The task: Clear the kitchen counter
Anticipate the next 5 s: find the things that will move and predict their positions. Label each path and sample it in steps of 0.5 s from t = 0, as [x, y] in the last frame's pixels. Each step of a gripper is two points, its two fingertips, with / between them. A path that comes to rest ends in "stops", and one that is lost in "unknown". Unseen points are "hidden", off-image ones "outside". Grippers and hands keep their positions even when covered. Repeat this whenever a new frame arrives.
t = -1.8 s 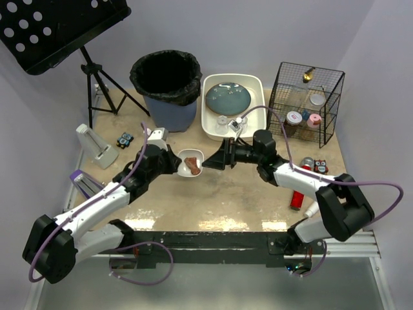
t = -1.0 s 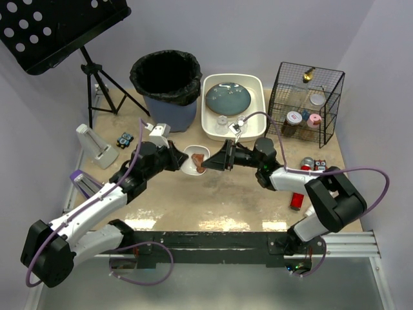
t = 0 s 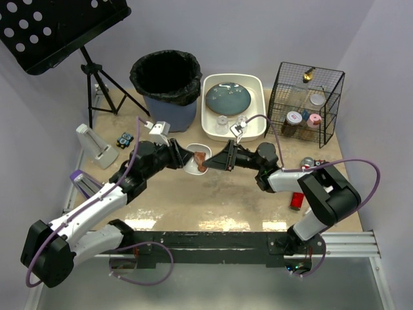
white and green bowl: [197, 159] [197, 159] [201, 126] [199, 88] [192, 61] [186, 52] [179, 51] [195, 44] [213, 64] [208, 115] [202, 138]
reddish-brown piece of meat: [201, 161] [201, 160] [205, 126] [203, 89] [194, 62] [184, 59] [172, 81] hidden hidden hidden hidden
robot's left gripper: [187, 152]/[193, 153] [176, 149]/[187, 149] [156, 138]/[169, 138] [151, 144]/[165, 144] [153, 149]/[167, 151] [157, 157]/[171, 160] [157, 158]/[172, 162] [157, 157]/[172, 160] [166, 144]/[179, 146] [172, 129]/[188, 133] [174, 130]/[190, 135]
robot's right gripper: [202, 163]/[203, 163] [202, 162]/[205, 162] [202, 130]/[209, 130] [201, 84]/[208, 86] [184, 58]/[193, 59] [184, 65]/[195, 61] [175, 67]/[187, 58] [186, 58]/[200, 52] [221, 68]/[233, 65] [210, 128]/[217, 124] [210, 144]/[212, 139]

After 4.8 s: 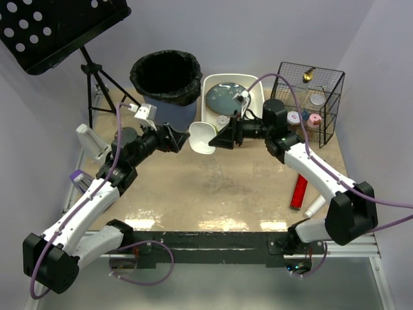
white and green bowl: [203, 138] [202, 139] [201, 141] [195, 142] [190, 143] [186, 144] [183, 143] [185, 143] [203, 131] [220, 115] [222, 108]
robot's left gripper: [172, 129]/[189, 133] [181, 133]/[192, 138] [193, 138]/[193, 138] [186, 139]/[187, 139] [181, 142]/[181, 142] [174, 142]/[174, 142] [171, 142]/[172, 142] [168, 139]/[178, 140] [163, 140]/[180, 143] [161, 144]/[178, 147] [159, 147]/[176, 149]
robot's right gripper: [210, 142]/[213, 137] [210, 147]/[211, 142] [209, 146]/[210, 141] [208, 141]/[216, 135] [202, 124]/[214, 119] [197, 131]/[207, 127] [190, 140]/[195, 138] [194, 138]/[195, 138] [214, 129]/[215, 129] [231, 109]/[232, 109] [235, 92]/[236, 92]

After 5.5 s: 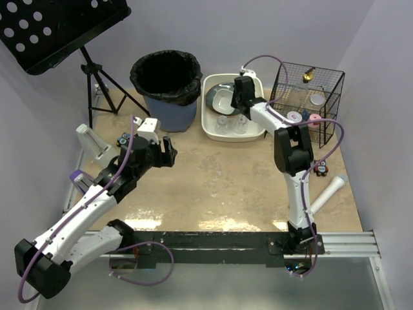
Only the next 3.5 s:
white and green bowl: [225, 101] [228, 97] [229, 93] stops
robot's left gripper: [159, 149]/[176, 151] [161, 150]/[178, 152] [162, 150]/[178, 152] [162, 149]/[179, 152] [159, 148]/[181, 150] [152, 155]/[174, 154] [148, 164]/[170, 160] [148, 164]/[170, 160]
robot's right gripper: [237, 101]/[238, 101] [240, 97]/[241, 98] [234, 97]/[246, 99] [237, 85]/[252, 87] [238, 93]/[259, 95] [232, 132]/[252, 131] [236, 145]/[254, 145] [236, 143]/[254, 142]

